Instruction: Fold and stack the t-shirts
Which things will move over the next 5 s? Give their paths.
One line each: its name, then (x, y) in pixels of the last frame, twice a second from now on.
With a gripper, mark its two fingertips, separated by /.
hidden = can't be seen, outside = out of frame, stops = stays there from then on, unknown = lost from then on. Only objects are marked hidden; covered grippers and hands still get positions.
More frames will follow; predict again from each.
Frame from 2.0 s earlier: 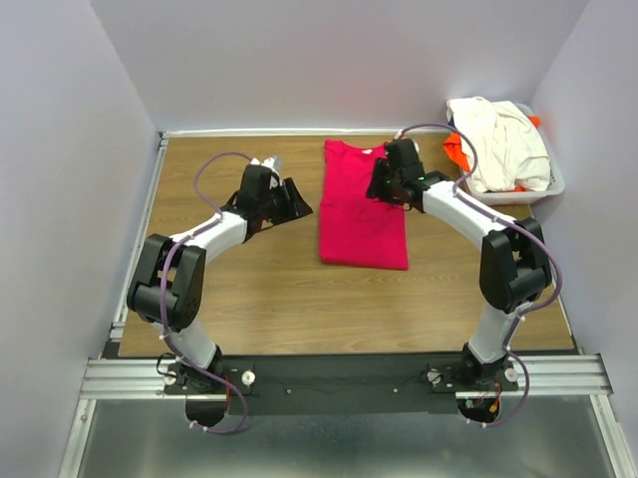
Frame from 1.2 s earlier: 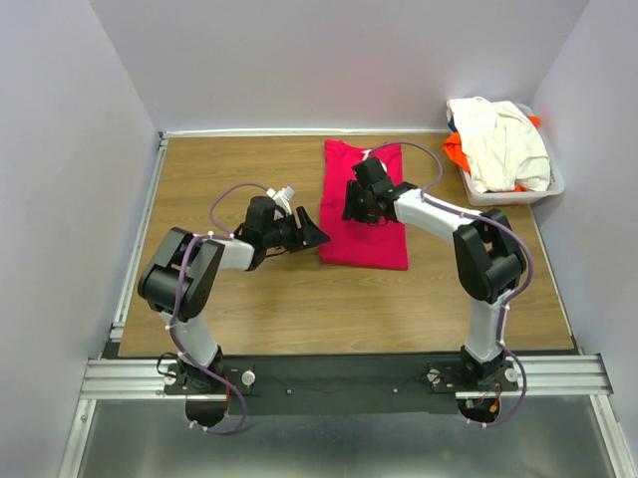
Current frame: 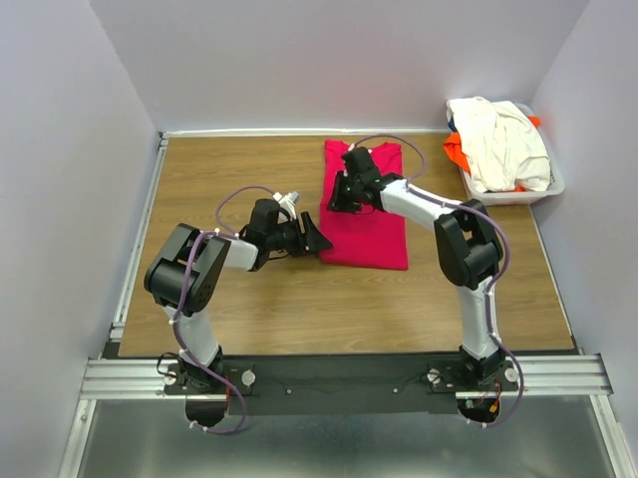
red t-shirt: (363, 207) (363, 207) (361, 207) (359, 208) (358, 209) (358, 209) (358, 209) (359, 208) (359, 210) (359, 229) (359, 229)
robot's left gripper: (322, 248)/(333, 245) (327, 244)/(337, 241) (329, 255)/(338, 253) (326, 259)/(330, 258) (312, 260)/(321, 258) (314, 230)/(314, 230) (339, 244)/(339, 244) (342, 249)/(342, 249) (342, 259)/(342, 259) (342, 283)/(342, 283) (335, 217)/(335, 217)
robot's right gripper: (327, 209)/(332, 210) (321, 215)/(325, 215) (319, 214)/(322, 215) (318, 214)/(322, 215) (318, 213)/(321, 214) (326, 204)/(330, 204) (362, 209)/(366, 211) (387, 207)/(389, 209) (383, 205)/(391, 209) (378, 218)/(389, 222) (386, 217)/(392, 219)

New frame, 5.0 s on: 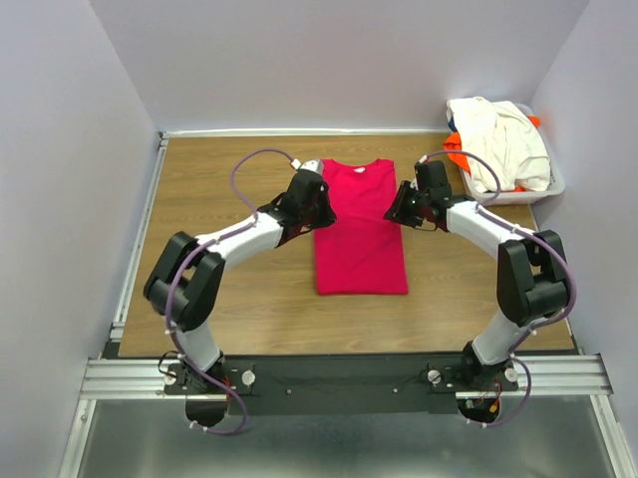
red t-shirt: (359, 229) (355, 225) (346, 233) (338, 247) stops
robot's left gripper: (335, 217)/(335, 217) (326, 222)/(326, 222) (317, 237)/(317, 237) (304, 250)/(304, 250) (301, 236)/(301, 236) (291, 226)/(298, 225) (308, 255)/(316, 255) (369, 280)/(372, 281) (384, 289)/(384, 289) (384, 292)/(384, 292) (381, 295)/(381, 295)
robot's right gripper: (386, 217)/(392, 219) (388, 222)/(393, 224) (377, 225)/(382, 226) (368, 239)/(375, 240) (371, 231)/(381, 233) (387, 251)/(396, 252) (385, 248)/(393, 249) (378, 237)/(384, 238) (375, 236)/(381, 237) (371, 237)/(377, 238) (373, 235)/(373, 235)

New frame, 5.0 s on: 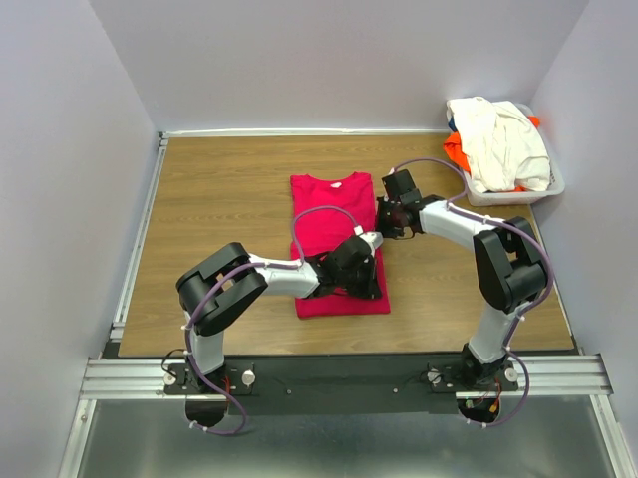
robot's left gripper: (381, 295)/(381, 295) (381, 297)/(381, 297) (381, 298)/(381, 298) (353, 243)/(353, 243) (354, 247)/(354, 247) (346, 236)/(346, 236) (338, 224)/(340, 224) (300, 278)/(308, 276) (295, 296)/(302, 294) (304, 307)/(313, 305) (304, 310)/(311, 307)
robot's right gripper: (373, 235)/(373, 235) (377, 224)/(377, 224) (374, 224)/(388, 226) (380, 224)/(386, 225) (382, 251)/(386, 252) (385, 257)/(389, 258) (388, 262)/(400, 265) (386, 295)/(397, 299) (387, 298)/(396, 302) stops

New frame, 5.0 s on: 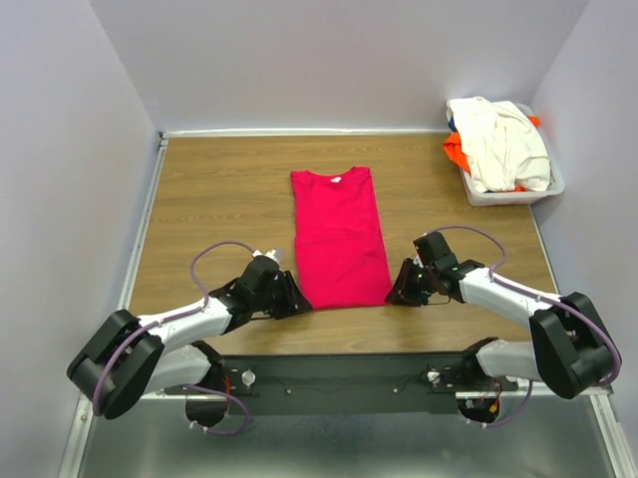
red t-shirt: (339, 243) (339, 243) (340, 244) (340, 260) (339, 240) (343, 226) (338, 214) (339, 241) (342, 265) (337, 260) (333, 250)
robot's left gripper: (305, 309)/(312, 307) (308, 305)/(309, 305) (312, 300)/(312, 300) (317, 316)/(317, 316) (308, 259)/(308, 259) (309, 221)/(309, 221) (298, 203)/(298, 203) (300, 217)/(300, 217) (298, 252)/(298, 252) (296, 235)/(296, 235) (281, 218)/(292, 211)
robot's right gripper: (387, 299)/(392, 301) (389, 300)/(390, 301) (387, 297)/(387, 297) (392, 308)/(392, 308) (387, 256)/(387, 256) (380, 203)/(380, 203) (349, 179)/(349, 179) (360, 208)/(360, 208) (379, 247)/(379, 247) (379, 227)/(379, 227) (377, 202)/(388, 208)

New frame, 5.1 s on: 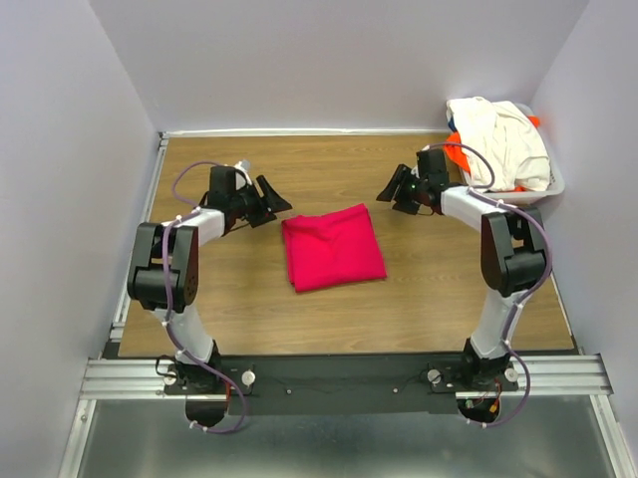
red t-shirt: (333, 249) (333, 249) (333, 249) (333, 249) (332, 248) (331, 247) (329, 246) (329, 246) (329, 246) (312, 244) (226, 246)
robot's left gripper: (278, 215)/(291, 206) (304, 219)/(304, 219) (298, 244)/(298, 244) (293, 240)/(293, 240) (300, 214)/(300, 214) (297, 218)/(297, 218) (280, 204)/(296, 198) (271, 249)/(289, 243) (285, 244)/(295, 241) (279, 240)/(279, 240) (192, 263)/(192, 263)
robot's right gripper: (378, 199)/(391, 207) (360, 208)/(365, 210) (353, 212)/(356, 213) (358, 207)/(362, 209) (341, 216)/(345, 217) (335, 256)/(339, 257) (334, 255)/(338, 256) (330, 232)/(342, 235) (350, 218)/(362, 222) (352, 222)/(365, 225) (351, 230)/(364, 232)

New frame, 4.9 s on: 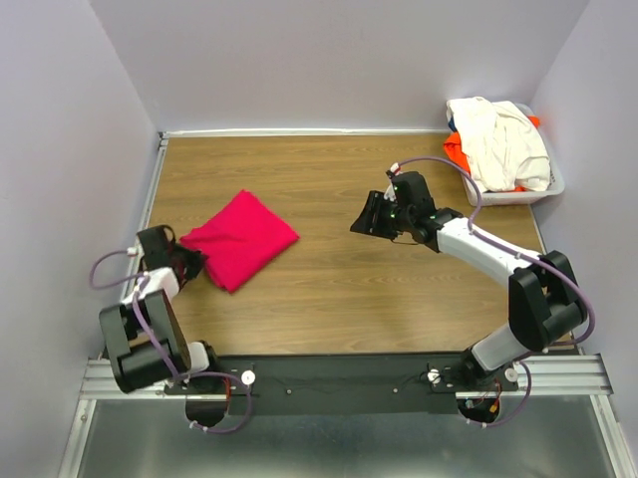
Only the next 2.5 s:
red t-shirt: (240, 241) (174, 265) (174, 270) stops
robot's left gripper: (207, 256)/(207, 256) (146, 290)/(146, 290) (150, 295)/(150, 292) (132, 287)/(135, 255) (237, 212)/(260, 191) (303, 200)/(334, 199)
robot's right gripper: (352, 228)/(365, 231) (351, 234)/(363, 236) (355, 240)/(368, 242) (356, 241)/(368, 243) (360, 233)/(373, 235) (378, 204)/(394, 208)

